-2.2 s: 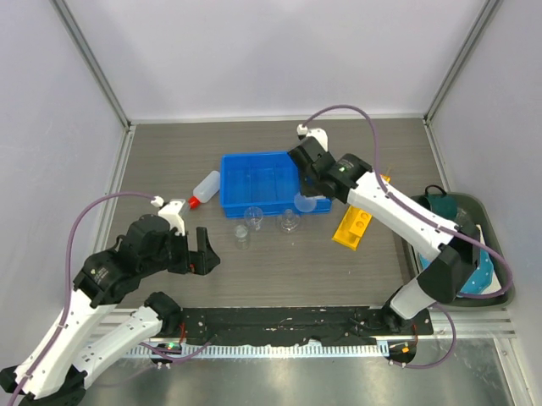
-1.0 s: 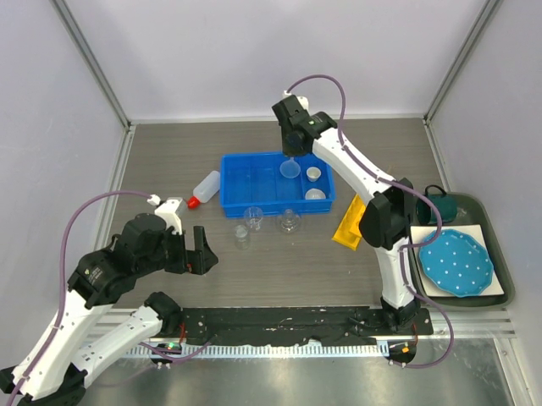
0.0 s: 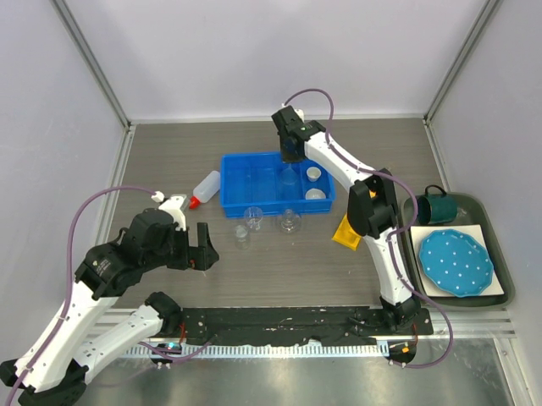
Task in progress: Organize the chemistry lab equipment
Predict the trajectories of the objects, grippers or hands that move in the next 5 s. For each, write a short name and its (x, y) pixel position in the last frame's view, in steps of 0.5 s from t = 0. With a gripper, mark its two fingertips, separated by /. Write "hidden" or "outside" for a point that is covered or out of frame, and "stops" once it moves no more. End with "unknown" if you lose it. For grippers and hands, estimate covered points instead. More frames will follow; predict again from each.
clear glass flask: (289, 222) (289, 222) (289, 222) (289, 222) (289, 222) (290, 221) (289, 218) (266, 190) (251, 166) (263, 169) (263, 173)
robot's right gripper: (290, 162)/(292, 162) (286, 163)/(296, 162) (285, 179)/(304, 176) (287, 220)/(305, 216) (283, 217)/(299, 213) (286, 214)/(294, 212) (287, 216)/(294, 214) (267, 192)/(275, 190) (251, 155)/(259, 153) (262, 159)/(269, 158) (260, 165)/(267, 164)

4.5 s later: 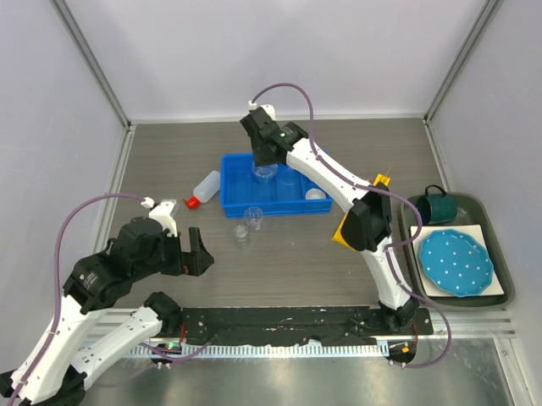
clear glass beaker: (253, 218) (253, 218) (253, 218) (253, 218) (253, 218) (253, 218) (253, 218) (253, 220) (258, 221) (273, 209) (284, 176)
robot's right gripper: (262, 161)/(269, 159) (260, 165)/(267, 164) (261, 168)/(268, 167) (259, 167)/(269, 165) (253, 164)/(269, 160) (261, 199)/(277, 197) (257, 212)/(272, 212) (258, 217)/(263, 217) (264, 219)/(266, 219) (281, 204)/(284, 203) (291, 170)/(293, 170)

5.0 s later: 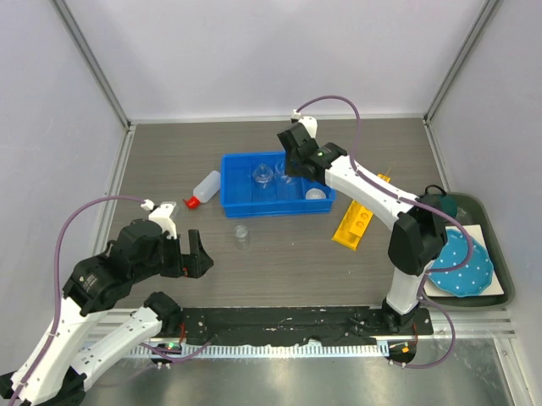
clear glass beaker: (285, 173) (278, 174) (269, 177) (267, 185) (265, 190) (263, 190) (261, 190) hidden (261, 190) stops
robot's left gripper: (183, 259)/(212, 261) (183, 259)/(212, 261) (183, 259)/(212, 261) (180, 260)/(210, 263) (179, 260)/(209, 263) (179, 260)/(209, 263) (178, 260)/(208, 263) (178, 261)/(208, 263) (175, 263)/(205, 266) stops
robot's right gripper: (291, 169)/(294, 169) (291, 172)/(294, 172) (277, 172)/(279, 172) (274, 184)/(276, 184) (271, 187)/(274, 186) (267, 187)/(272, 187) (255, 180)/(266, 179) (233, 218)/(256, 208) (231, 241)/(252, 229) (230, 241)/(250, 230) (237, 242)/(251, 234)

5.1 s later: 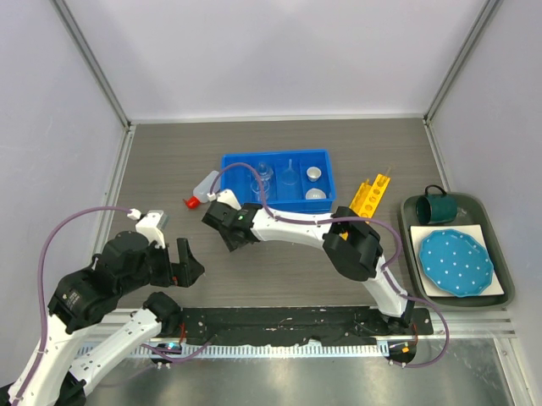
small clear glass jar: (242, 238) hidden hidden (293, 176) (291, 182) (290, 186) (290, 187) (290, 187) (290, 186) hidden (290, 186)
robot's left gripper: (174, 265)/(203, 267) (174, 265)/(204, 267) (175, 264)/(205, 267) (176, 263)/(206, 266) (176, 263)/(206, 266) (176, 263)/(206, 266) (177, 265)/(207, 267) (177, 264)/(208, 267) (178, 264)/(208, 267) (179, 250)/(211, 254) (189, 206)/(220, 218)
robot's right gripper: (237, 242)/(251, 234) (242, 237)/(256, 229) (277, 184)/(295, 180) (285, 174)/(301, 172) (284, 179)/(299, 177) (285, 186)/(299, 184) (284, 189)/(298, 187) (281, 189)/(300, 187) (278, 178)/(298, 174) (248, 160)/(271, 154) (251, 200)/(275, 189)

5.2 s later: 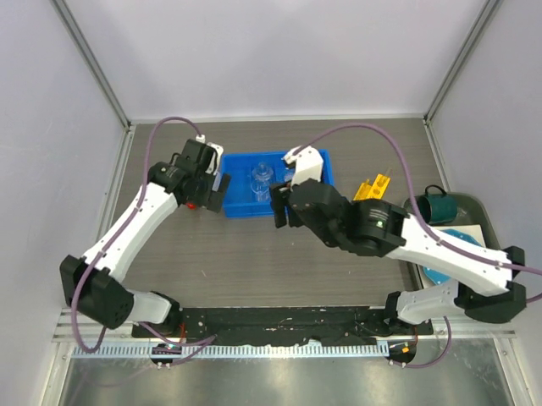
wash bottle with red cap: (204, 189) (204, 189) (204, 189) (203, 187) (203, 186) (190, 159) (186, 156) (187, 158) (184, 160) stops
robot's left gripper: (184, 195)/(214, 205) (176, 193)/(204, 198) (182, 197)/(206, 204) (179, 197)/(200, 204) (178, 197)/(195, 203) (189, 201)/(192, 202) (181, 195)/(201, 202) (188, 161)/(212, 163) (178, 158)/(200, 149) (173, 161)/(192, 147) (171, 168)/(188, 153)
robot's right gripper: (273, 203)/(297, 193) (301, 221)/(324, 212) (303, 232)/(324, 222) (307, 235)/(327, 226) (307, 235)/(325, 226) (308, 235)/(324, 227) (303, 237)/(320, 229) (300, 239)/(318, 230) (296, 242)/(314, 233) (288, 246)/(306, 236) (287, 251)/(305, 240)

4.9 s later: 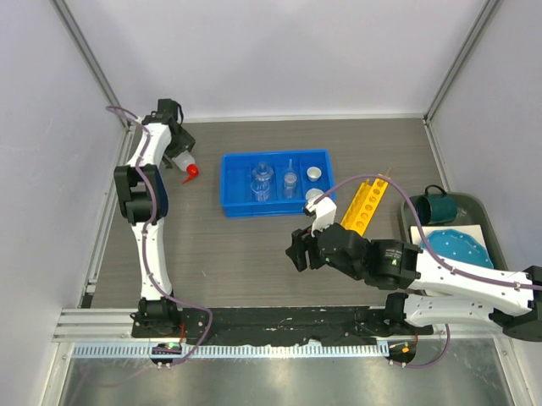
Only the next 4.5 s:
wash bottle with red cap: (183, 160) (182, 163) (195, 164) (220, 160) (231, 177) (233, 184) (237, 186) stops
robot's left gripper: (171, 166)/(189, 151) (176, 167)/(185, 159) (175, 169)/(187, 163) (211, 151)/(226, 148) (225, 173)/(240, 174) (225, 179)/(241, 181) (222, 178)/(244, 180) (221, 177)/(244, 179) (196, 156)/(230, 155) (173, 192)/(207, 193)
robot's right gripper: (287, 251)/(305, 240) (286, 251)/(304, 241) (284, 251)/(302, 241) (292, 251)/(310, 242) (300, 252)/(319, 245) (299, 253)/(318, 247) (300, 254)/(318, 248) (300, 254)/(318, 248) (287, 242)/(317, 232) (301, 192)/(334, 191)

